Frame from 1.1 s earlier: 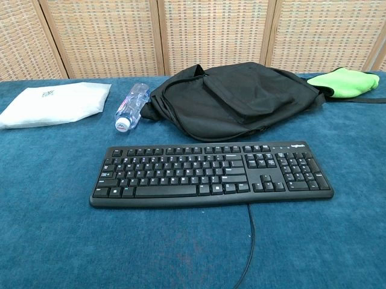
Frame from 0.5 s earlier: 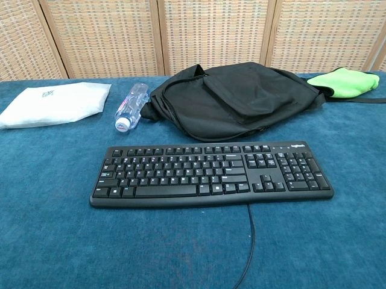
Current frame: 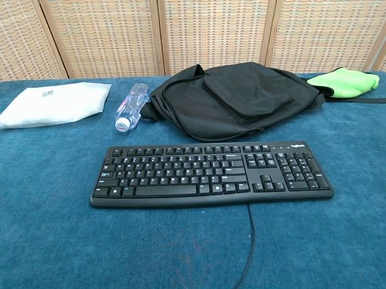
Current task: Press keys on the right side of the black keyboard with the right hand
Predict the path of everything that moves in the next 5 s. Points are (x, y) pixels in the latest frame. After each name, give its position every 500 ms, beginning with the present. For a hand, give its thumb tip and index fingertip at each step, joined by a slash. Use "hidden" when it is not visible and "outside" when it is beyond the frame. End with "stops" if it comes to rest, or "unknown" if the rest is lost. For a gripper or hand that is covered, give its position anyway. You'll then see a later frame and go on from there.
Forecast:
five-fingered robot hand: outside outside (385, 153)/(356, 103) (358, 162)/(316, 130) (325, 166)/(286, 145) (307, 167)/(272, 149) (304, 168)/(271, 151) (303, 175)/(271, 159) (300, 181)/(268, 163) (300, 175)/(267, 156) (310, 155)/(275, 130)

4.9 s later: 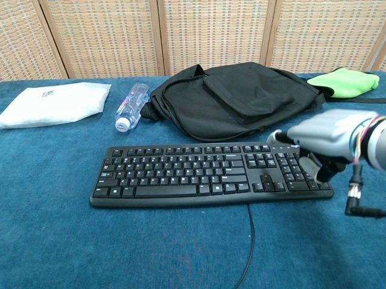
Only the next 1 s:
five-fingered robot hand: (301, 160)/(268, 141) (348, 138)/(305, 86) outside

